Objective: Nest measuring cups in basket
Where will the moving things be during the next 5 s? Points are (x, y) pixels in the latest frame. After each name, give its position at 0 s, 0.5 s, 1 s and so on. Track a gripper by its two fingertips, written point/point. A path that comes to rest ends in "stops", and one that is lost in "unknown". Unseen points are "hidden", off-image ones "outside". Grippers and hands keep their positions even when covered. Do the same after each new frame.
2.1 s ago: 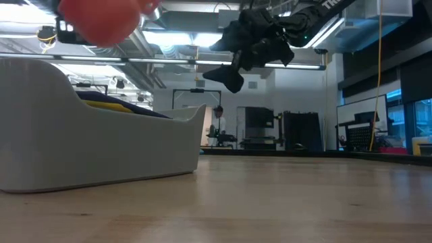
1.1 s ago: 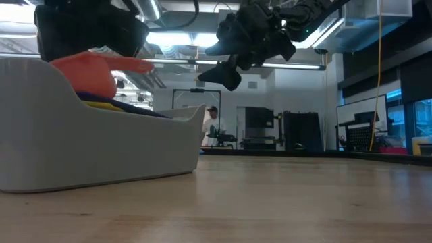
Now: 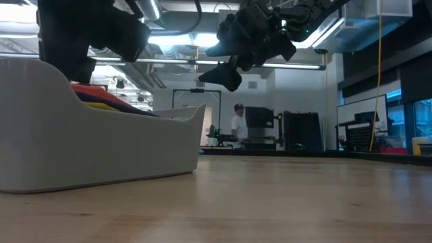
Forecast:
blue measuring cup: (185, 154) (185, 154) (185, 154) (185, 154) (185, 154) (185, 154) (185, 155) hidden hidden (184, 148) (179, 87)
robot's left gripper: (53, 93)/(53, 80) (87, 39)/(91, 19) (176, 55)/(179, 44) (191, 73)/(193, 70) (187, 116)/(187, 116) (179, 139)/(179, 139) (171, 142)/(169, 143) (164, 144)/(163, 144) (160, 145)/(160, 145) (163, 142)/(163, 142) (182, 88)/(182, 88)
robot's right gripper: (207, 55)/(201, 79) (238, 35)/(226, 61) (279, 10)/(255, 41) (267, 38)/(251, 65) (263, 34)/(249, 62) stops

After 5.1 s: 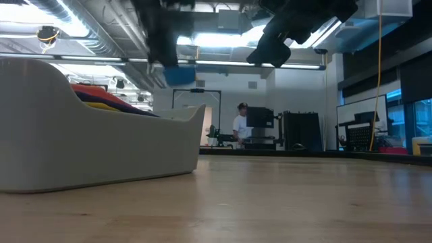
blue measuring cup: (178, 74) (142, 63) (106, 51) (80, 48) (91, 73) (88, 83) (86, 92) (84, 100) stops
robot's left gripper: (178, 74)/(178, 74) outside outside (71, 51)/(71, 51) (70, 77)/(70, 76) (67, 83)/(70, 81) (78, 84)/(84, 78) (139, 51)/(142, 42) (145, 79)/(144, 78) (130, 117)/(129, 118) (123, 134)/(122, 133)
robot's right gripper: (263, 34)/(248, 61) (264, 35)/(249, 62) (265, 35)/(248, 61) (265, 35)/(248, 61) (265, 36)/(248, 61) (265, 35)/(248, 61) (265, 36)/(248, 61) (265, 35)/(248, 61) (265, 36)/(248, 61) outside/(256, 26) outside/(277, 21)

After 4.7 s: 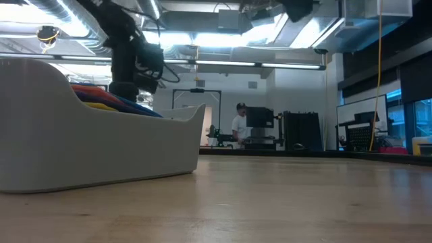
pink measuring cup: hidden hidden hidden hidden hidden hidden (134, 44) (123, 34) (106, 52) (99, 71) (94, 88)
robot's left gripper: (128, 125)/(127, 125) (119, 139)/(117, 138) (116, 146)/(115, 147) (111, 150)/(111, 150) (120, 142)/(121, 142) (124, 109)/(125, 109) (121, 63)/(123, 62) (95, 45)/(100, 43) (54, 65)/(62, 63) (54, 77)/(62, 75) (38, 88)/(50, 86)
robot's right gripper: outside (302, 4)/(280, 36) (289, 17)/(272, 47) (283, 22)/(268, 50) (283, 22)/(268, 50) (283, 23)/(268, 51) (283, 24)/(268, 52) (283, 26)/(269, 53) (284, 29)/(269, 55) (287, 26)/(270, 52) (287, 25)/(270, 52)

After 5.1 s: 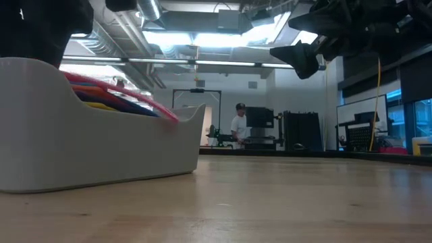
pink measuring cup: (92, 92) (99, 92) (99, 92) (99, 92) (97, 93) (95, 93) (91, 94) (86, 95) stops
robot's left gripper: (32, 88)/(46, 86) (24, 73)/(52, 68) (139, 19)/outside (171, 77)/(189, 56) (182, 88)/(198, 70) (157, 99)/(168, 84) (166, 118)/(177, 112) (170, 82)/(178, 75) (131, 68)/(134, 66) (102, 96)/(101, 96) (85, 137)/(86, 137)
robot's right gripper: (287, 25)/(270, 52) (287, 25)/(270, 52) (287, 25)/(270, 52) (287, 27)/(270, 54) (288, 31)/(271, 58) (288, 32)/(271, 58) (288, 32)/(271, 58) (288, 34)/(271, 60) (290, 41)/(273, 66) (288, 39)/(272, 65) (287, 35)/(271, 62)

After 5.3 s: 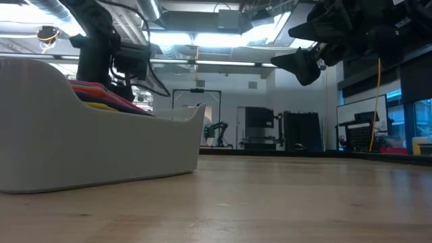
green measuring cup: hidden hidden hidden hidden (212, 75) (237, 34) (241, 24) stops
robot's left gripper: (85, 144)/(86, 144) (80, 149)/(81, 149) (84, 149)/(84, 149) (128, 124)/(128, 124) (198, 75)/(199, 75) (219, 38)/(219, 38) (222, 28)/(222, 28) stops
robot's right gripper: (287, 35)/(271, 61) (287, 35)/(271, 61) (287, 35)/(271, 62) (285, 4)/(268, 34) (264, 19)/(268, 42) (263, 25)/(265, 49) (266, 16)/(263, 43) (254, 22)/(254, 46) (255, 20)/(254, 44) (255, 20)/(254, 44) (254, 29)/(254, 37)

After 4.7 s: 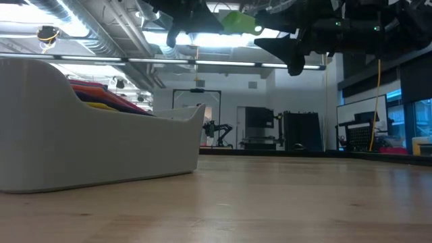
green measuring cup: (240, 24) (239, 26) (242, 34) (245, 43) (257, 51) (271, 61) (269, 79) (264, 81) stops
robot's left gripper: (222, 29)/(222, 29) (221, 29)/(221, 29) (221, 31)/(223, 27) (219, 39)/(224, 33) (216, 47)/(220, 41) (226, 38)/(229, 29) (242, 66)/(244, 62) (251, 95)/(253, 93) (252, 93)/(253, 93) stops
robot's right gripper: (255, 23)/(254, 42) (254, 31)/(254, 35) (254, 33)/(254, 33) (257, 42)/(257, 42) (284, 53)/(284, 53) (317, 45)/(317, 45) (311, 51)/(311, 52) (305, 52)/(305, 53) (304, 52)/(304, 53) (300, 54)/(300, 57) (298, 52)/(299, 61)

